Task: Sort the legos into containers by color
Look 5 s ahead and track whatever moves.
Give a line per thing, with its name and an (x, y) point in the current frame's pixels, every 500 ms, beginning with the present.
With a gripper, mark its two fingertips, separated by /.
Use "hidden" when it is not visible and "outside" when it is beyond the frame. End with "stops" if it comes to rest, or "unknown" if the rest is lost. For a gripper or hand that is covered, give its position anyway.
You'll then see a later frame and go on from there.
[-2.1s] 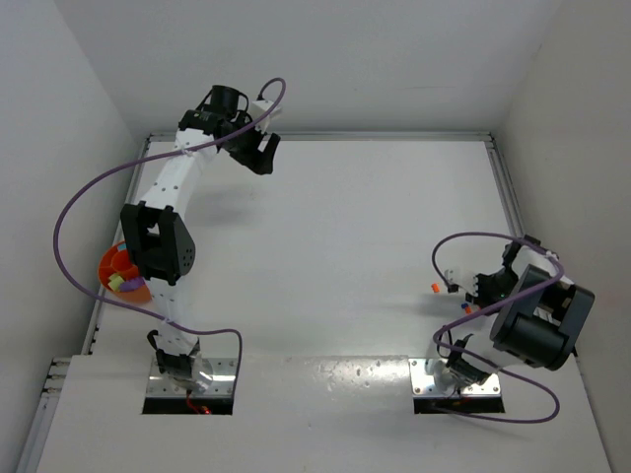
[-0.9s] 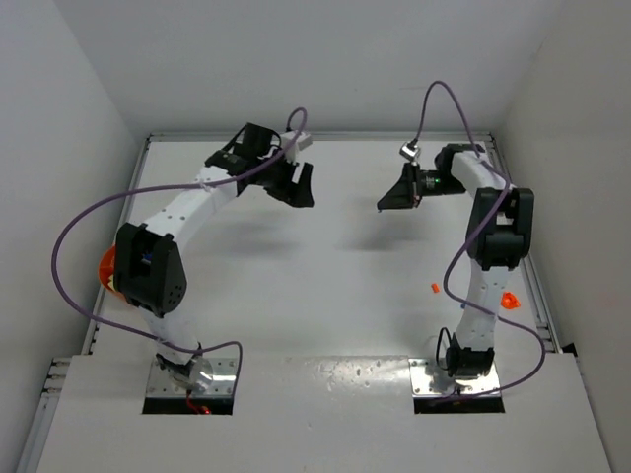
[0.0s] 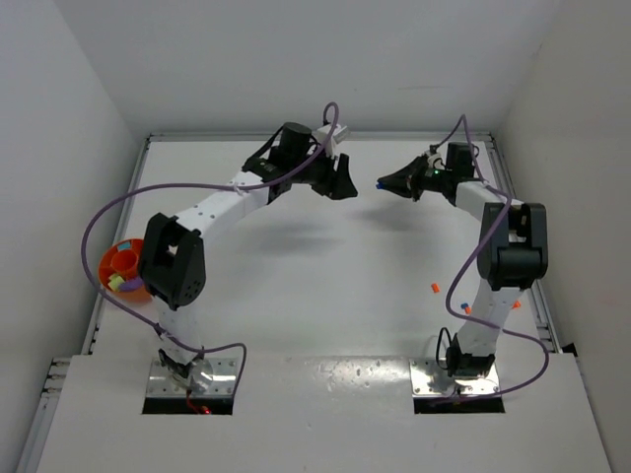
robot's left gripper: (346, 186)/(358, 193) (357, 193)/(369, 198) (366, 186)/(378, 192) (356, 181)/(370, 187) (357, 177)/(369, 182) (357, 174)/(366, 178) (358, 174)/(364, 177) (360, 174)/(362, 175) (324, 177)/(326, 178) (224, 185)/(226, 186) (153, 213)/(155, 214)
robot's right gripper: (379, 182)/(380, 184) (375, 180)/(375, 182) (370, 178)/(370, 180) (367, 177)/(368, 179) (364, 174)/(365, 176) (362, 172)/(362, 174) (361, 171)/(361, 173) (360, 171)/(361, 173) (360, 178)/(366, 188) (369, 180)/(377, 183) (371, 186)/(380, 188)

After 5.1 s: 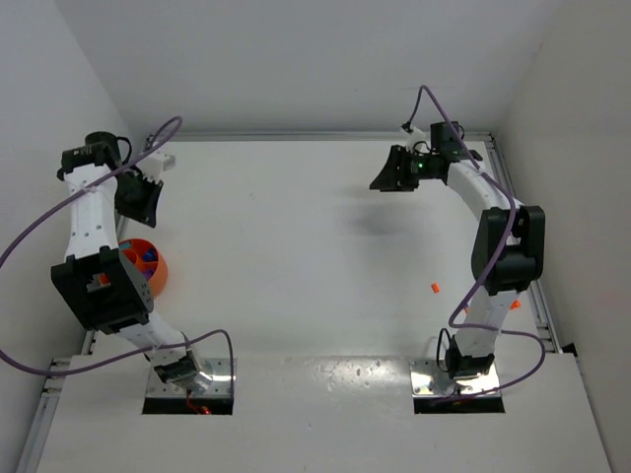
robot's left gripper: (152, 224)/(155, 225) (145, 244)/(147, 244) (145, 249)/(147, 250) (141, 251)/(148, 253) (142, 236)/(152, 241) (231, 151)/(255, 171) (266, 144)/(287, 162) (274, 156)/(294, 174) stops
robot's right gripper: (372, 187)/(381, 189) (372, 188)/(381, 190) (373, 188)/(382, 190) (373, 188)/(383, 190) (376, 191)/(385, 192) (429, 214)/(439, 211) (458, 261)/(472, 250) (463, 287)/(471, 279) (458, 303)/(468, 298) (456, 307)/(466, 303) (461, 308)/(472, 304)

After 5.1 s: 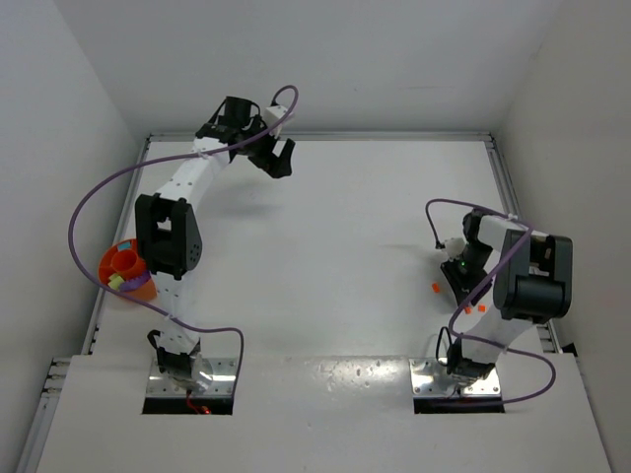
robot's left gripper: (270, 155)/(291, 172) (269, 156)/(289, 172) (269, 158)/(290, 173) (265, 172)/(285, 182) (300, 176)/(315, 193) (325, 191)/(332, 206) (336, 189)/(339, 204) (333, 186)/(336, 199) (328, 188)/(330, 196) stops
robot's right gripper: (461, 309)/(472, 305) (462, 309)/(471, 305) (463, 308)/(468, 307) (441, 254)/(445, 253) (375, 209)/(377, 209) (351, 190)/(351, 191) (338, 189)/(338, 191) (332, 191)/(331, 194) (329, 194)/(329, 196) stops

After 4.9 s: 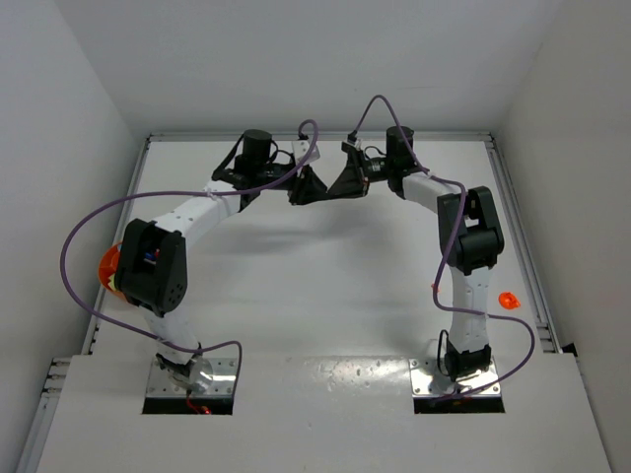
robot's left gripper: (328, 190)/(330, 197) (327, 193)/(328, 196) (325, 195)/(326, 197) (303, 199)/(304, 201) (219, 195)/(221, 196) (160, 219)/(162, 220) (148, 241)/(150, 242) (140, 249)/(143, 249) (138, 248)/(148, 250) (174, 175)/(192, 181) (260, 146)/(285, 162)
robot's right gripper: (327, 194)/(327, 196) (325, 194)/(324, 196) (322, 193)/(322, 199) (326, 186)/(325, 198) (366, 185)/(364, 204) (391, 195)/(407, 212) (410, 207)/(433, 217) (414, 208)/(437, 217) (413, 210)/(437, 220) (423, 230)/(450, 233) (482, 258)/(514, 254)

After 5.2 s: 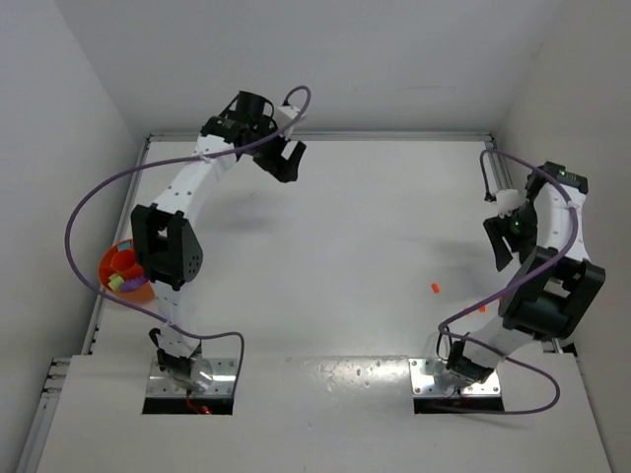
robot's left gripper: (274, 159)/(296, 178) (271, 166)/(293, 183) (271, 170)/(293, 185) (272, 173)/(293, 188) (272, 174)/(293, 189) (272, 171)/(294, 186) (273, 173)/(295, 188) (274, 173)/(295, 188) (274, 173)/(295, 188) (277, 173)/(298, 187) (290, 183)/(302, 197)
robot's right gripper: (499, 269)/(520, 263) (480, 294)/(487, 287) (461, 313)/(470, 308) (461, 308)/(472, 302) (459, 311)/(470, 306) (462, 314)/(470, 309) (466, 322)/(474, 318) (466, 318)/(476, 314) (468, 313)/(474, 311) (465, 310)/(467, 309) (428, 258)/(430, 257)

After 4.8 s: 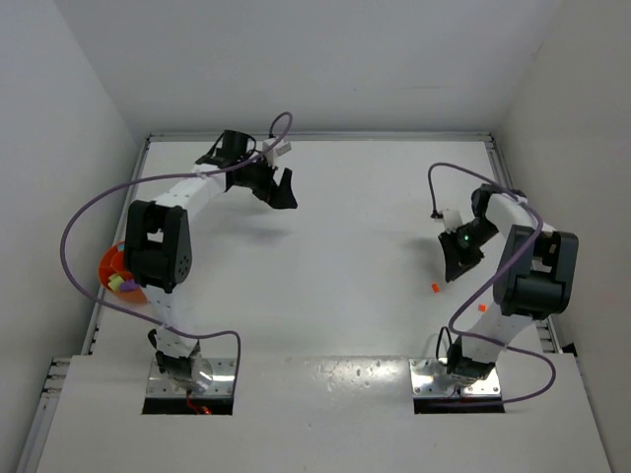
small orange lego: hidden hidden (352, 217) (341, 219) (334, 218) (331, 218) (329, 217) (327, 213) (326, 209) (325, 205) (325, 201)
robot's left gripper: (281, 191)/(297, 205) (312, 181)/(318, 200) (323, 203)/(320, 225) (326, 208)/(321, 226) (332, 207)/(326, 225) (333, 209)/(328, 226) (333, 210)/(329, 223) (331, 210)/(328, 220) (326, 210)/(326, 210) (328, 205)/(324, 218) (328, 201)/(325, 213)
robot's right gripper: (447, 281)/(450, 280) (387, 236)/(388, 235) (352, 220)/(352, 219) (341, 223)/(341, 222) (334, 222)/(334, 221) (331, 221)/(331, 220) (330, 222)/(330, 221) (326, 217)/(326, 217) (324, 212)/(324, 212) (323, 209)/(323, 209) (323, 204)/(323, 204)

